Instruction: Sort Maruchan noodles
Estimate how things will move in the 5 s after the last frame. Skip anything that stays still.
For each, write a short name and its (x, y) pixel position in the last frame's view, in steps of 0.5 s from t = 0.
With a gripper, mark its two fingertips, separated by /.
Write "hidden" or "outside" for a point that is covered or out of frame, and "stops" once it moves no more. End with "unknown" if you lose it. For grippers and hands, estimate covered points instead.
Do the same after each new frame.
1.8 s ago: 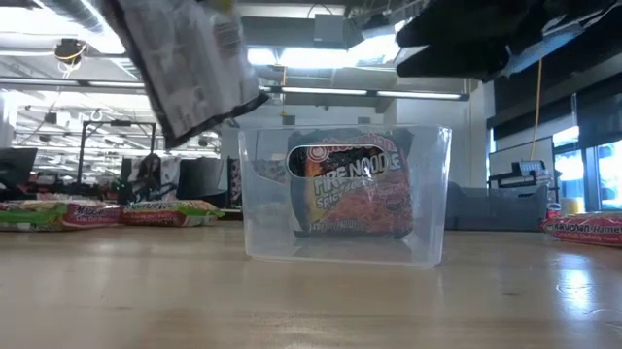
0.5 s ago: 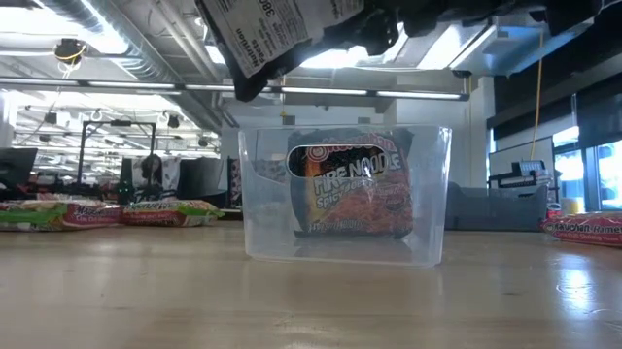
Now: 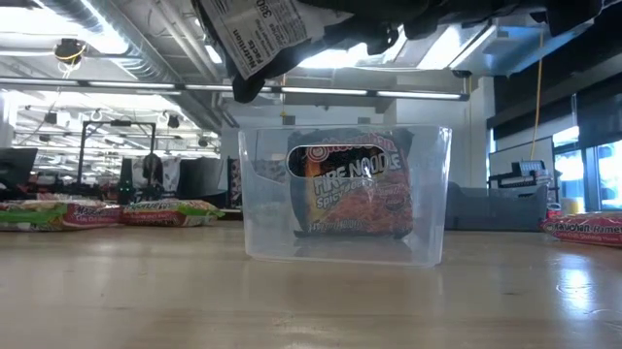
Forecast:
black Fire Noodle packet: (273, 10) (338, 5) (374, 3) (368, 5) (344, 18) (340, 20) (332, 24) (330, 23) (314, 26) (299, 31) (292, 37)
robot's left gripper: outside outside outside outside (266, 8)/outside (266, 4)/outside (264, 4)/outside (269, 26)/(272, 9) (273, 2)/outside (261, 19)/(254, 16) (255, 13)/(250, 11)
robot's right gripper: outside outside outside (388, 1)/outside (369, 27)/(372, 10) (367, 25)/(371, 8) (355, 27)/(360, 12) (352, 30)/(358, 16) (338, 32)/(345, 20) (310, 33)/(317, 25) (312, 42)/(317, 35)

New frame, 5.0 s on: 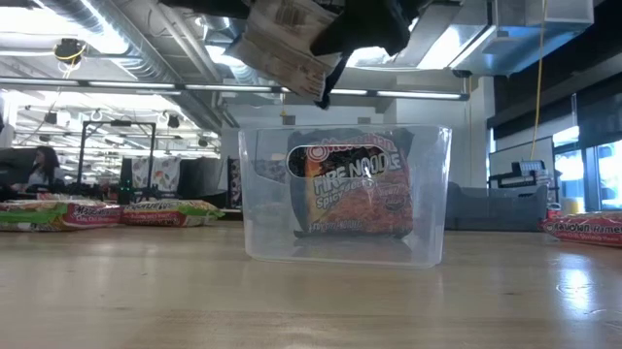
black Fire Noodle packet: (292, 37) (287, 30) (285, 30) (283, 30) (282, 28) (284, 31) (297, 40) (313, 18) (316, 10) stops
robot's left gripper: (255, 13)/(250, 11) (262, 30)/(252, 28) (262, 35)/(255, 35) (261, 35)/(256, 35) (257, 30)/(253, 32) (255, 27)/(250, 41) (274, 19)/(270, 41) (286, 2)/(283, 24) outside/(282, 13) (289, 3)/(287, 24) (286, 2)/(285, 22)
robot's right gripper: (312, 42)/(317, 35) (305, 29)/(310, 22) (299, 25)/(305, 19) (292, 18)/(304, 10) outside (403, 49)/(407, 62) (364, 29)/(363, 73) outside/(329, 47) outside/(337, 22) outside/(324, 28) outside/(324, 18)

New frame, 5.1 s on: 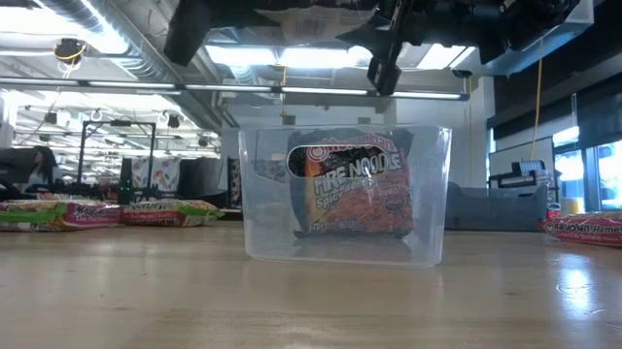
black Fire Noodle packet: (316, 13) (314, 10) (328, 25) (347, 36) (336, 45) (332, 47) (332, 49) (334, 68) (339, 116) (344, 163) (342, 181)
clear plastic bin: (344, 194) (344, 194) (344, 194) (344, 194) (344, 194) (344, 194) (344, 194) (342, 194) (337, 194) (331, 194) (330, 194)
robot's left gripper: outside/(283, 19) outside outside outside outside (325, 34)/outside (328, 46)/(323, 24) (327, 49)/(322, 39) (336, 94)/(332, 89) (338, 149)/(335, 150) (340, 155)/(336, 161)
robot's right gripper: outside/(324, 14) outside/(326, 5) outside/(344, 13) outside/(366, 11) (353, 10)/(350, 26) (349, 6)/(347, 22) outside/(347, 16) (424, 13)/(407, 56) (466, 30)/(445, 71) (466, 32)/(445, 73) (465, 39)/(445, 78)

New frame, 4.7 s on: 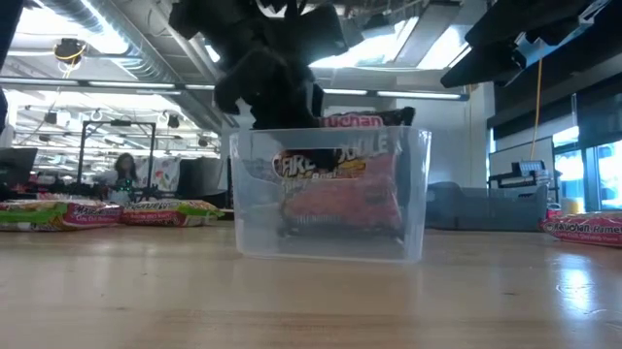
black Fire Noodle packet: (345, 174) (340, 186) (336, 193) stops
robot's left gripper: (339, 163)/(333, 166) (340, 136)/(336, 140) (310, 61)/(300, 60) (167, 45)/(146, 26) (124, 80)/(83, 47) outside outside outside outside outside outside
robot's right gripper: (465, 32)/(445, 73) (463, 54)/(443, 90) (457, 47)/(438, 85) (435, 26)/(421, 70) (422, 53)/(409, 93) (437, 0)/(406, 52) outside/(425, 43) (451, 35)/(418, 80) (449, 29)/(416, 76) stops

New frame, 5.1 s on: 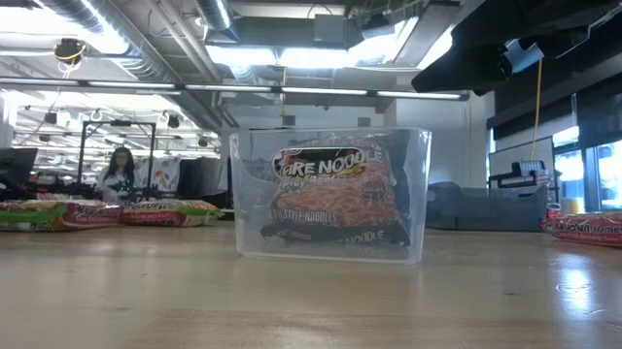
black Fire Noodle packet: hidden hidden (78, 37) (148, 22) (231, 10) (286, 5) (305, 5) (350, 4) (384, 0) hidden hidden
robot's left gripper: outside outside outside outside outside outside outside outside (211, 2)/(208, 18) (238, 58)/(237, 75) (226, 40)/(220, 65)
robot's right gripper: (449, 27)/(416, 75) (449, 20)/(415, 71) outside/(388, 20) outside outside outside outside outside outside outside outside

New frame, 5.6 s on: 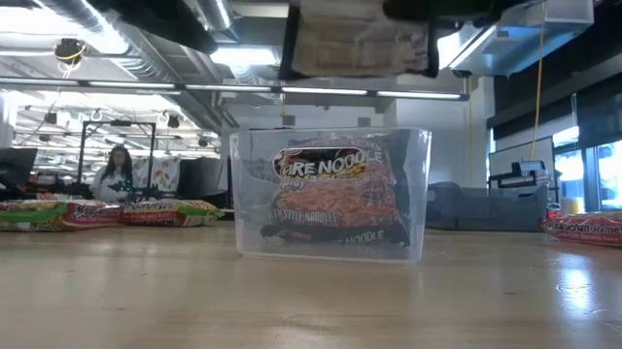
black Fire Noodle packet: (362, 23) (355, 50) (343, 43) (342, 35) (312, 21) (280, 16) (287, 33) (303, 51) (302, 51) (299, 36) (296, 21)
robot's left gripper: (211, 47)/(216, 49) outside (311, 29)/(323, 18) (315, 24)/(322, 13) outside outside (272, 30)/(281, 45) (280, 38)/(288, 53) (284, 37)/(290, 53) (277, 2)/(276, 25) outside
robot's right gripper: (383, 1)/(380, 7) (374, 40)/(370, 44) (368, 22)/(364, 29) outside/(362, 8) outside/(378, 13) outside/(386, 27) outside/(335, 24) (321, 22)/(331, 60) (301, 28)/(312, 65) outside/(347, 26) outside/(354, 48)

